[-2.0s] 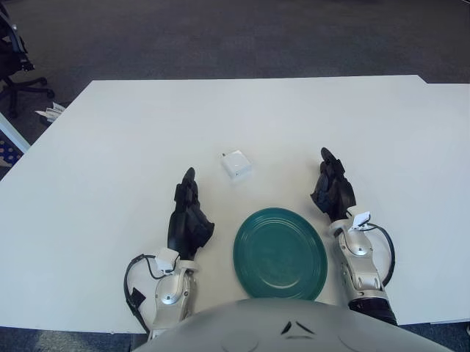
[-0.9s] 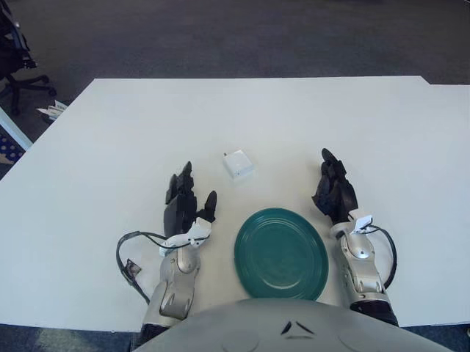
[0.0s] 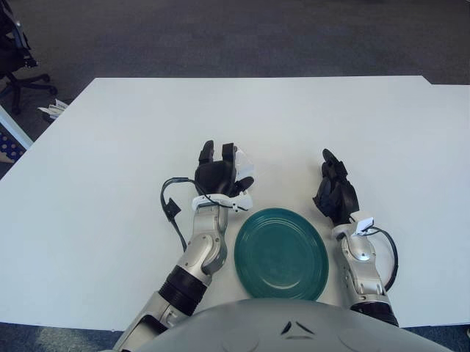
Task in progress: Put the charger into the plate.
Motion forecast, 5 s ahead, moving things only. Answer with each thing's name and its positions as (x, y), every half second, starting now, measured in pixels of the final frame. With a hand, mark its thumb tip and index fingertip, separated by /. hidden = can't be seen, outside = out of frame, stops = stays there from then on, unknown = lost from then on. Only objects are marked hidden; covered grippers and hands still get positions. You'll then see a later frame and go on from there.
left robot hand: (253, 179)/(234, 147) (247, 180)/(230, 147) (248, 177)/(232, 145) (250, 175)/(234, 143) (250, 172)/(235, 141) (251, 169)/(237, 140) (252, 169)/(239, 142) (250, 168)/(240, 142) (246, 168)/(242, 143) (244, 168)/(242, 144) (242, 165)/(242, 142)

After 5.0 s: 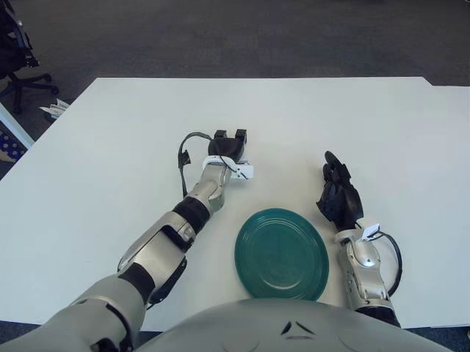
white charger: (234, 160) (239, 158) (241, 159) (227, 156) (226, 139) (232, 143) (249, 167) (261, 211) (267, 230) (267, 240) (273, 247)
left robot hand: (242, 165)/(242, 142) (243, 166)/(249, 143) (244, 170)/(253, 146) (229, 168)/(243, 146) (230, 154)/(246, 125) (241, 161)/(257, 131) (255, 186)/(278, 157) (259, 233)/(290, 209) (262, 254)/(298, 234) (262, 265)/(299, 245) (266, 271)/(303, 254)

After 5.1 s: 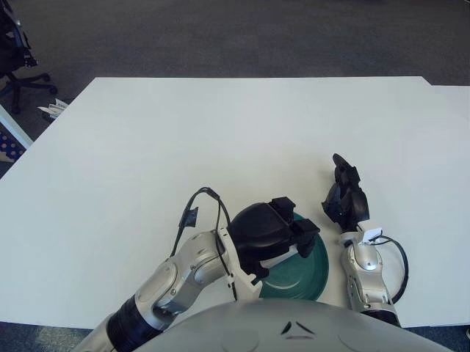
white charger: (275, 249) (281, 254) (286, 262) (299, 265) (299, 265) (282, 261) (272, 262) stops
green plate: (281, 255) (281, 255) (281, 255) (281, 255) (278, 257) (275, 258) (265, 258) stops
left robot hand: (268, 273)/(305, 257) (271, 279)/(311, 267) (278, 287)/(318, 274) (298, 294)/(330, 254) (300, 290)/(339, 241) (296, 286)/(337, 232) (293, 266)/(330, 210) (267, 201)/(282, 159) (222, 169)/(216, 150) (208, 169)/(199, 156) (203, 174)/(195, 163)
right robot hand: (322, 203)/(335, 154) (324, 202)/(336, 154) (324, 200)/(338, 153) (325, 199)/(340, 153) (312, 205)/(324, 158) (341, 195)/(319, 164) (337, 197)/(306, 169) (335, 191)/(320, 162) (329, 189)/(325, 156) stops

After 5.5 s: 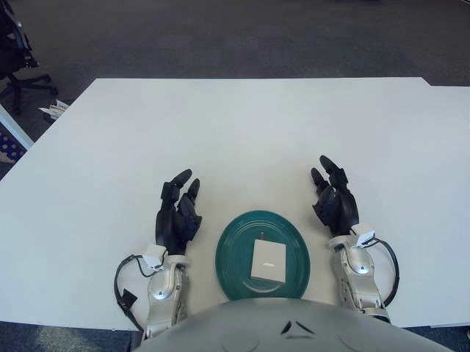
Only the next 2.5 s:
left robot hand: (198, 179)/(191, 169) (199, 179)/(194, 170) (200, 178)/(197, 170) (203, 179)/(199, 171) (205, 180)/(203, 171) (203, 177)/(203, 169)

